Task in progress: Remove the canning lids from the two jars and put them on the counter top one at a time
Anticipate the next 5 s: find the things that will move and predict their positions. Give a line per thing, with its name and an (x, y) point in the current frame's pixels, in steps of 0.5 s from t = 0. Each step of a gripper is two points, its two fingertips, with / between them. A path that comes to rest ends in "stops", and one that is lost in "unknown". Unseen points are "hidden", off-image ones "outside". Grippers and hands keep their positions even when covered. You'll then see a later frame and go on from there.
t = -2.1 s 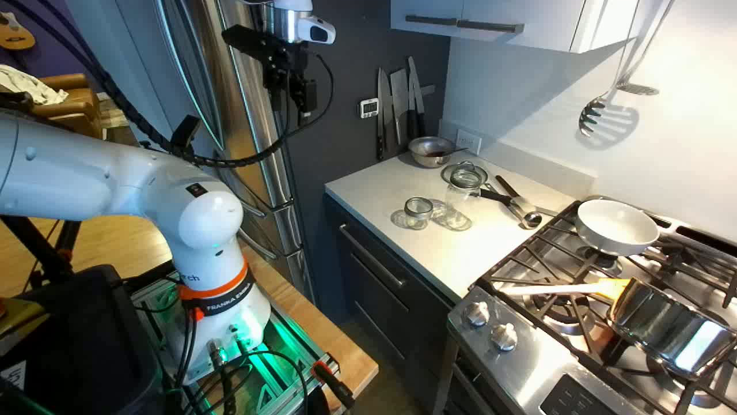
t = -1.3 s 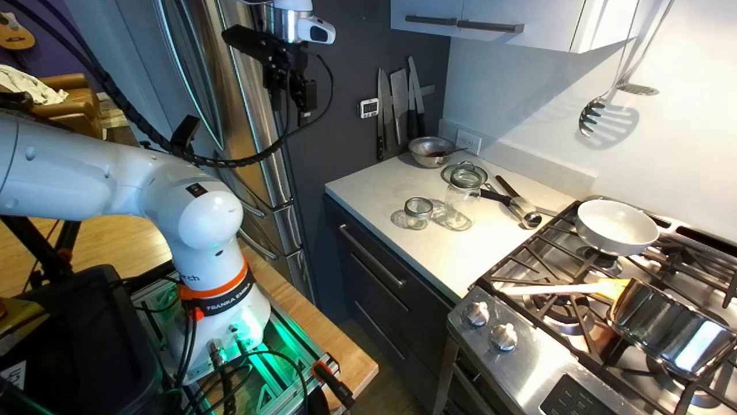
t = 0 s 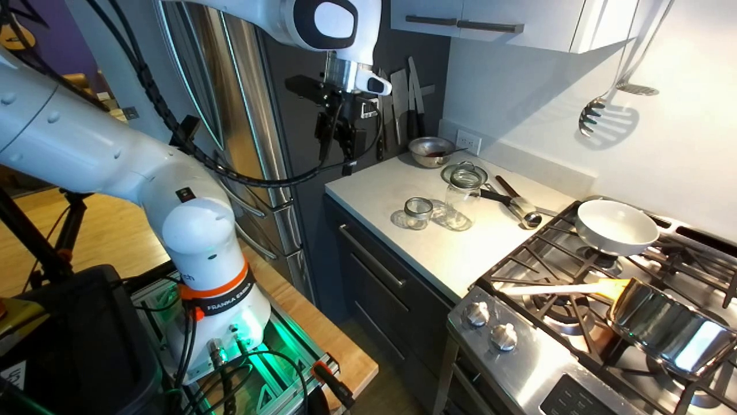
gripper: (348, 176)/(326, 163) (415, 180)/(391, 171) (450, 191)/(426, 179) (451, 193)/(429, 180) (469, 203)/(451, 183) (482, 200)/(464, 179) (488, 202)/(470, 182) (487, 197)/(470, 178) (483, 194)/(472, 181) (482, 192)/(473, 183) (481, 192)/(469, 179)

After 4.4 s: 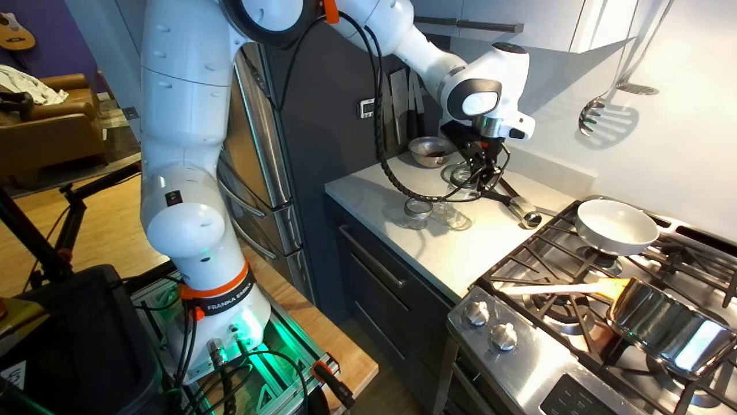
metal canning lid ring: (465, 180) (465, 179) (465, 179) (465, 177) (465, 177) (465, 176) (464, 171) (461, 162) (446, 152) (426, 155) (419, 161)
gripper: (481, 192)/(474, 184) (482, 193)/(469, 178) (477, 188)/(473, 184) (478, 186)/(475, 183) (478, 184)/(476, 182) (478, 183)/(476, 182) (479, 179)/(478, 177) (479, 165)/(477, 164) (458, 151)/(456, 151) (437, 162)/(435, 161) (438, 163)/(435, 162)

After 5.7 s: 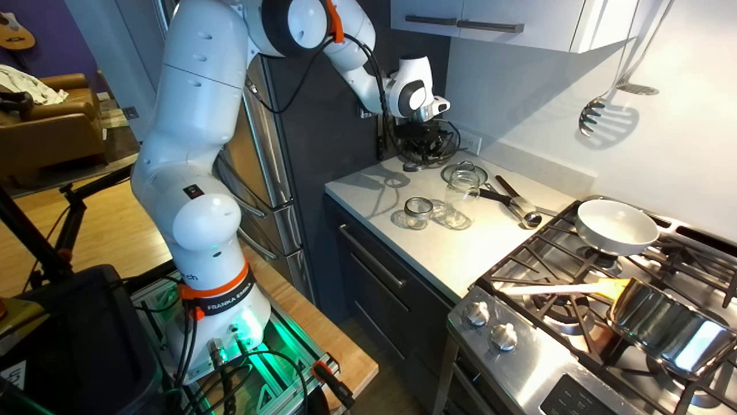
metal canning lid ring: (412, 166) (409, 178) (409, 183) stops
gripper: (428, 164)/(426, 164) (423, 175)/(420, 175) (422, 181)/(420, 180) (425, 183)/(419, 182) (430, 165)/(412, 163) (427, 160)/(404, 156) (426, 161)/(403, 157) (423, 161)/(401, 155) (412, 166)/(391, 159) (410, 174)/(388, 168) (421, 183)/(399, 176)

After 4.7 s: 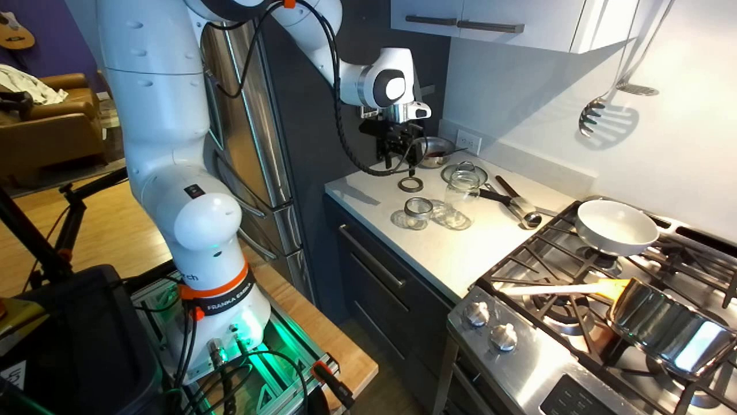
gripper: (412, 175)/(390, 169) (428, 190)/(404, 182) (431, 201)/(408, 191) (431, 208)/(408, 197) (433, 214)/(414, 203) (435, 216)/(417, 205) (434, 216)/(418, 206) (433, 217)/(420, 209) stops

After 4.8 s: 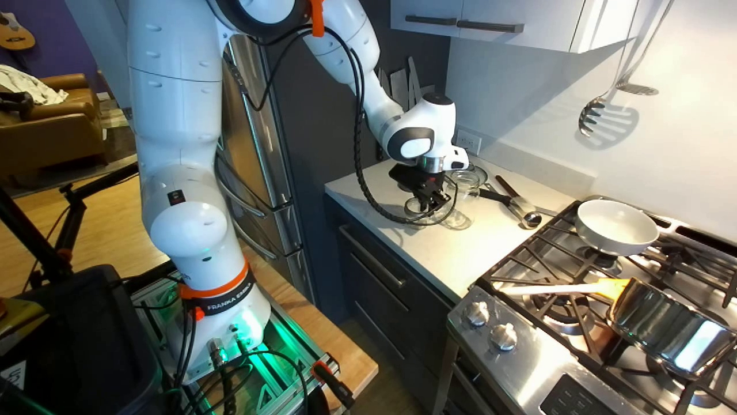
metal canning lid ring: (418, 207) (418, 207) (418, 207) (417, 207) (419, 206) (419, 207) (418, 207) (419, 210) (424, 223) (428, 236) (430, 247)
gripper: (431, 216)/(424, 211) (431, 216)/(425, 212) (430, 215)/(425, 212) (429, 214)/(426, 212) (428, 213)/(426, 212) (428, 212)/(427, 211) (427, 210)/(426, 209) (422, 218)/(422, 218) (428, 231)/(427, 231) (438, 244)/(437, 243) (441, 256)/(440, 255)

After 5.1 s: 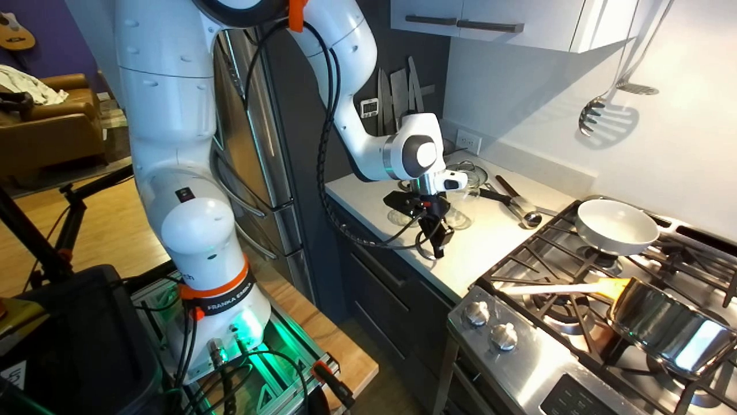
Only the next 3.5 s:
metal canning lid ring: (431, 249) (435, 256) (440, 262) stops
gripper: (441, 257)/(440, 257) (446, 266)/(445, 265) (452, 268)/(450, 267) (455, 270)/(451, 267) (461, 251)/(447, 243) (450, 211)/(435, 205) (441, 176)/(427, 169) (431, 160)/(418, 151)

